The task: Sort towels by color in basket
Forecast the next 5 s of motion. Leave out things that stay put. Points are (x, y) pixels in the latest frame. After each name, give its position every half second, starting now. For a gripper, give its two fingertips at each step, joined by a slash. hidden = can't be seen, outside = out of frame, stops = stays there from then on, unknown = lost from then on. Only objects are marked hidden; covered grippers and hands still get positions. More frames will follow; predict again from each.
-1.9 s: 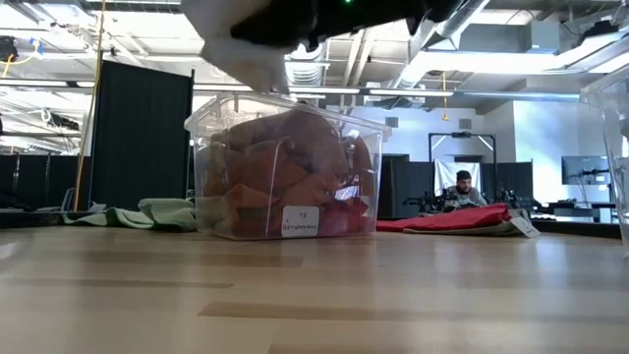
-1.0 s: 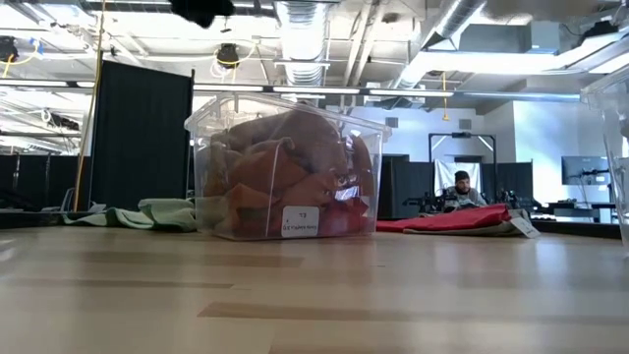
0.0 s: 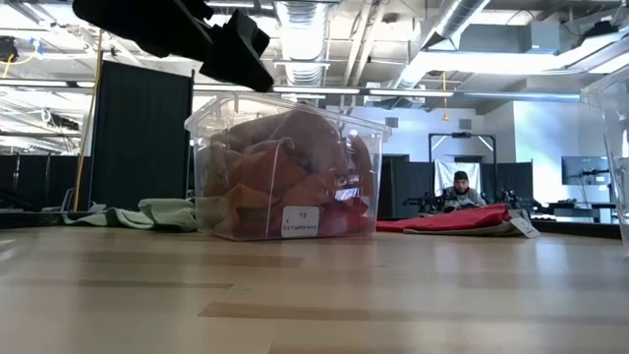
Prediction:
robot's left gripper: (272, 54)/(220, 21) (271, 47)/(216, 13) (263, 59)/(206, 27) (257, 68)/(200, 37) (254, 71)/(198, 41) (253, 73)/(196, 44) (244, 96)/(192, 75) (227, 105)/(191, 101) (196, 76)/(191, 73) (168, 125)/(177, 128) (165, 168)/(178, 172)

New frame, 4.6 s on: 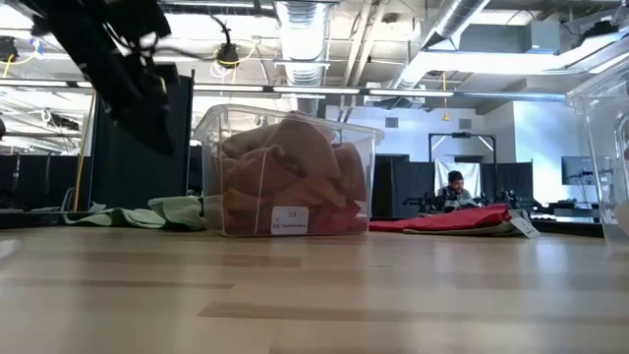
green towel: (159, 214) (159, 214) (159, 214) (159, 214) (155, 193) (192, 134) (229, 75) (265, 33) (292, 18) (263, 20) (300, 13)
robot's left gripper: (166, 136)/(176, 139) (164, 177)/(179, 180) (149, 217)/(166, 221) (156, 224)/(156, 224) (170, 156)/(170, 156) (183, 47)/(183, 46) outside outside outside outside outside

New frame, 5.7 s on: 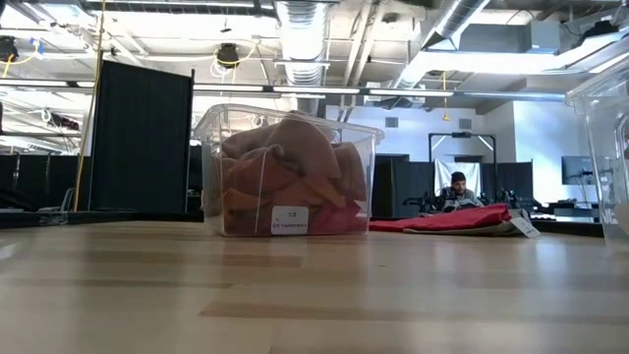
green towel: hidden (537, 13) (601, 33) (612, 47) (611, 52) (611, 55) (611, 57) (611, 59) (618, 75) hidden hidden
robot's left gripper: outside outside outside outside outside outside outside outside outside (420, 20)/(412, 6) (330, 14)/(319, 2)

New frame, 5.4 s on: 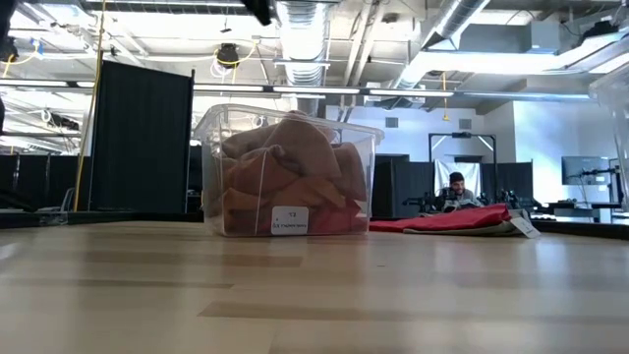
robot's left gripper: (269, 7)/outside (216, 61)/(202, 54) (186, 113)/(173, 110) (195, 125)/(184, 121) (195, 137)/(184, 133) (195, 137)/(184, 133) (195, 137)/(184, 133) (202, 126)/(192, 120) (209, 86)/(196, 74) (218, 124)/(199, 115) (237, 195)/(219, 194)
robot's right gripper: outside outside outside outside outside outside outside (496, 29)/(497, 44) (437, 125)/(446, 128) (409, 184)/(419, 182) (396, 198)/(408, 198)

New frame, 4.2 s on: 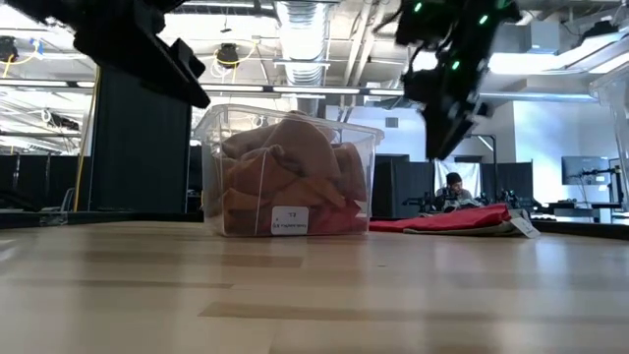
red towel: (447, 219) (447, 219) (447, 219) (443, 219) (437, 218) (418, 201) (425, 195) stops
grey-beige towel: (470, 226) (470, 226) (469, 226) (467, 226) (462, 226) (460, 217) (466, 213) stops
robot's left gripper: (212, 80)/(195, 66) (230, 161)/(211, 156) (241, 190)/(223, 188) (245, 174)/(226, 170) stops
robot's right gripper: (428, 158)/(438, 158) (410, 196)/(420, 194) (396, 206)/(409, 206) (403, 229)/(416, 229) (407, 232)/(408, 232) (406, 187)/(406, 187) (421, 176)/(423, 176) stops

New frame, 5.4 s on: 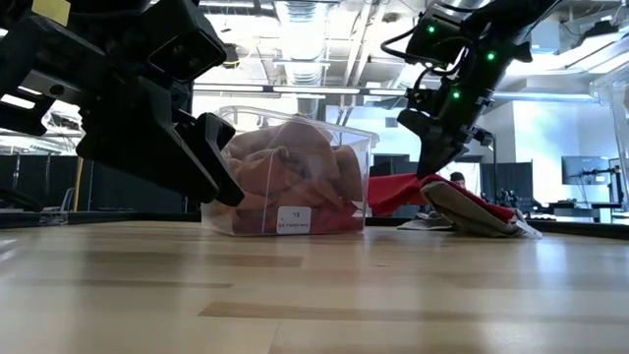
red towel: (425, 196) (432, 219) (432, 219) (432, 219) (429, 212) (419, 194) (389, 135) (350, 70) (321, 55) (308, 90) (307, 120)
grey-beige towel: (466, 213) (470, 227) (470, 227) (470, 227) (467, 227) (459, 226) (454, 224) stops
robot's right gripper: (418, 176)/(421, 176) (416, 178)/(424, 178) (419, 218)/(433, 214) (423, 220)/(435, 216) (429, 217)/(429, 217) (410, 169)/(410, 169) (394, 75)/(395, 75) (366, 2)/(366, 2) outside (325, 25)/(326, 26) (336, 98)/(337, 98)

